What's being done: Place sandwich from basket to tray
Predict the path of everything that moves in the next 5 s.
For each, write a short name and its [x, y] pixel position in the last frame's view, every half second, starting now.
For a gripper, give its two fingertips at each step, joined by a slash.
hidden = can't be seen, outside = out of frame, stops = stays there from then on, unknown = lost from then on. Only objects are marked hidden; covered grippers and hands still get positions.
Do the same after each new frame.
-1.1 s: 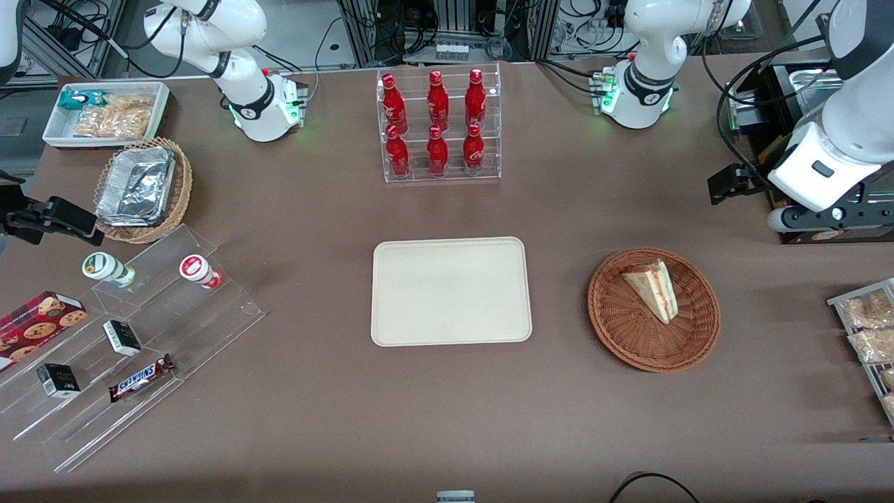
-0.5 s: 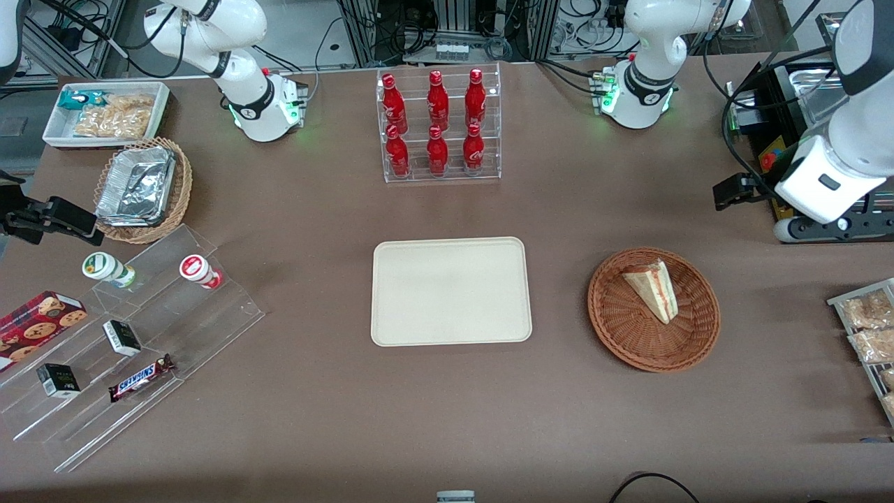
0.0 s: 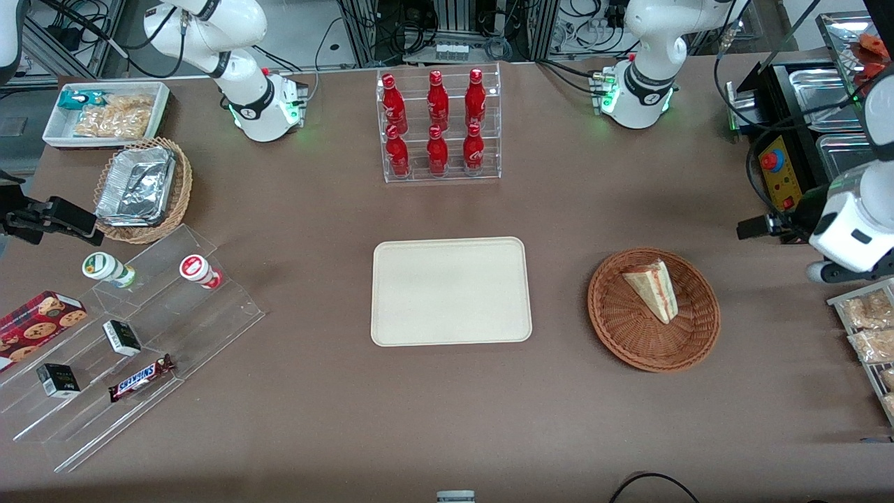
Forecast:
wrapped triangular sandwich: [652, 289] [652, 289] [652, 289] [652, 289] [652, 289] [652, 289] [652, 290] [649, 294] [630, 281] [547, 265] [478, 271]
gripper: [741, 235]/[792, 226] [716, 271]/[761, 258] [676, 294]/[711, 270] [653, 306]/[680, 278] [645, 293]/[672, 267] [643, 295]/[668, 269] [644, 291]/[657, 278] [649, 291]/[654, 286] [628, 275]/[635, 272] [546, 249]/[554, 248] [477, 257]/[484, 256]

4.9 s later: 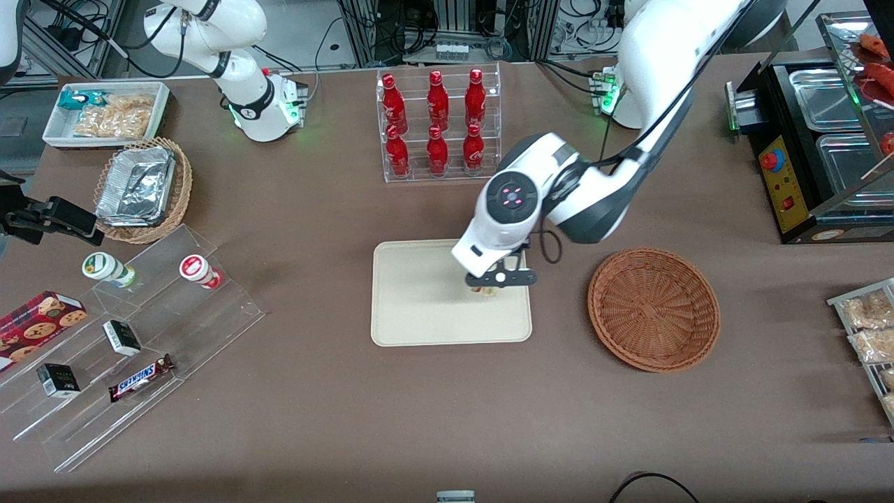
wrapped triangular sandwich: [483, 270] [458, 278] [455, 287] stops
gripper: [487, 252]/[494, 252] [463, 265]/[470, 265] [453, 278]/[462, 277] [440, 297]/[474, 291] [488, 323]/[532, 310] [600, 294]/[650, 280] [724, 211]/[785, 205] [745, 169]/[809, 163] [725, 196]/[783, 194] [718, 237]/[774, 237] [717, 239]/[772, 239]

